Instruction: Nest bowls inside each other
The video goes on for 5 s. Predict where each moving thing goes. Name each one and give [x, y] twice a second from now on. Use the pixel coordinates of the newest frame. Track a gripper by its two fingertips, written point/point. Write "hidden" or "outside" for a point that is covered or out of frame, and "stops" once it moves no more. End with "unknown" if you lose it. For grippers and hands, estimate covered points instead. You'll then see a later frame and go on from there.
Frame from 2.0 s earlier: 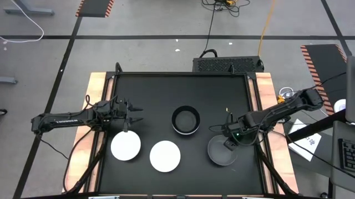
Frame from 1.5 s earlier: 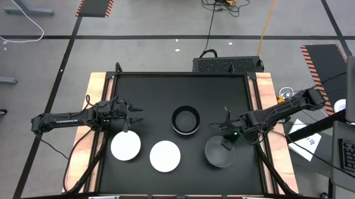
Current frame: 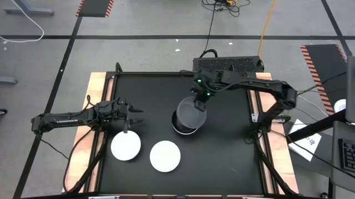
gray bowl: [192, 113] [190, 114] [190, 117] [189, 119] [190, 120] [189, 121] [190, 123] [188, 123] [188, 122] stops
right gripper: [195, 102]/[196, 100] [192, 104]/[192, 102] [191, 106]/[192, 104] [190, 108]/[191, 106] [191, 110]/[191, 108] [190, 111]/[191, 109] [191, 112]/[191, 110] [190, 113]/[190, 111] [190, 112]/[190, 110] stops

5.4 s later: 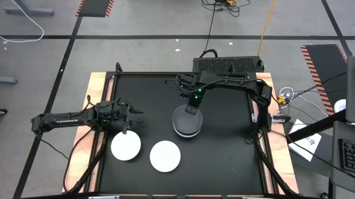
right gripper: [191, 108]/[191, 106] [191, 110]/[191, 108] [190, 112]/[190, 110] [190, 114]/[191, 109] [187, 113]/[187, 105] [197, 115]/[197, 108] [206, 116]/[207, 110] [210, 116]/[211, 111] [214, 117]/[214, 111] [215, 117]/[215, 114] [215, 118]/[215, 116]

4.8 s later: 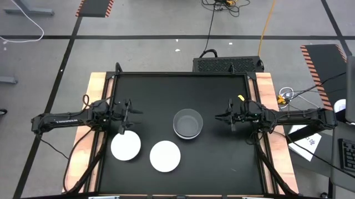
white bowl: [126, 145] [126, 145] [126, 145] [126, 145] [126, 145] [126, 145] [132, 143] [139, 140] [147, 135] [147, 130] [147, 126]
left gripper: [141, 123]/[143, 113] [140, 127]/[142, 118] [139, 132]/[141, 122] [138, 137]/[139, 127] [133, 137]/[132, 129] [125, 137]/[120, 130] [126, 135]/[123, 130] [130, 131]/[129, 129] [145, 123]/[145, 122] [143, 116]/[143, 115] [141, 112]/[141, 111]

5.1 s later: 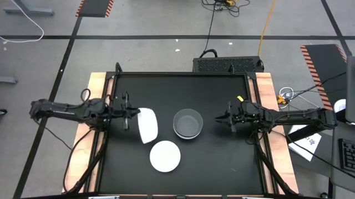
gray bowl: [188, 123] [188, 123] [188, 123] [188, 123] [187, 124] [185, 126] [182, 129] [181, 132] stops
black and white bowl: [187, 125] [187, 125] [187, 125] [187, 125] [187, 126] [185, 127] [182, 130] [181, 133] stops
white bowl: [148, 125] [161, 120] [175, 115] [186, 113] [186, 121] [185, 124] [183, 126] [182, 129] stops
left gripper: [141, 112]/[140, 111] [156, 108]/[156, 107] [172, 104]/[171, 103] [184, 103]/[184, 101] [183, 111]/[183, 110] [182, 114]/[182, 113] [180, 117]/[180, 115] [178, 120]/[178, 118] [179, 122]/[179, 118] [178, 123]/[179, 114] [175, 114]/[176, 102]

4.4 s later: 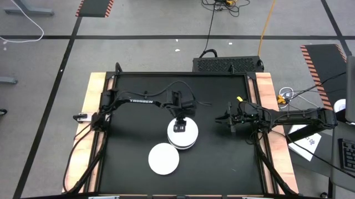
left gripper: [179, 124]/[179, 117] [176, 116]/[177, 105] [156, 109]/[157, 99] [148, 113]/[147, 109] [145, 115]/[145, 113] [144, 117]/[144, 116] [144, 119]/[144, 118] [141, 125]/[142, 124] [136, 137]/[139, 133] [139, 143]/[142, 135] [145, 148]/[146, 137]

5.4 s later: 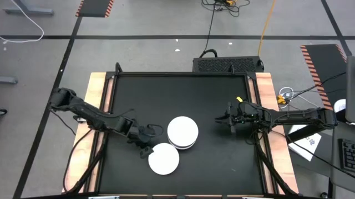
white bowl: [164, 159] [164, 159] [155, 158] [158, 157] [162, 154] [170, 144] [179, 134] [184, 132] stops
left gripper: [150, 151]/[149, 139] [153, 150]/[152, 141] [150, 146]/[150, 144] [157, 143]/[157, 141] [163, 139]/[164, 137] [171, 130]/[171, 129] [178, 122]/[178, 120] [181, 121]/[181, 118] [181, 124]/[181, 121] [179, 124]/[179, 117] [179, 131]/[179, 124]

